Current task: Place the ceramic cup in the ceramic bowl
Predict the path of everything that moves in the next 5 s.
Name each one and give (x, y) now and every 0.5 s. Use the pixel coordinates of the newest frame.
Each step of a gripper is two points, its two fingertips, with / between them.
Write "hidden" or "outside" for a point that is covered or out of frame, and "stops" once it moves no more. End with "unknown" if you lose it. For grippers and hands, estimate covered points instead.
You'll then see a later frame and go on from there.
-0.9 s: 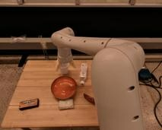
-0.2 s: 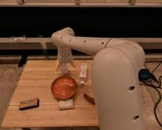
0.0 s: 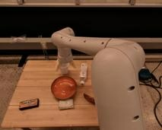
white cup: (64, 67) (64, 67) (64, 67) (64, 67) (64, 67) (64, 67) (64, 67) (64, 67) (64, 67) (62, 66) (60, 70)
robot's right gripper: (58, 72)/(75, 68) (58, 72)/(75, 68) (58, 72)/(75, 68) (58, 72)/(75, 68) (56, 69)/(72, 65) (62, 63)/(77, 60) (64, 65)/(78, 62) (67, 68)/(75, 66) (70, 67)/(71, 67) (68, 65)/(69, 65) (65, 70)/(66, 70)

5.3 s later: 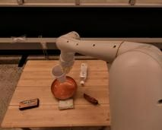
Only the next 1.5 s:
white cup: (59, 73) (60, 79) (63, 81) (66, 83)
robot's right gripper: (65, 73)/(67, 73) (62, 80)/(73, 79) (61, 82)/(75, 81) (62, 83)/(75, 82)

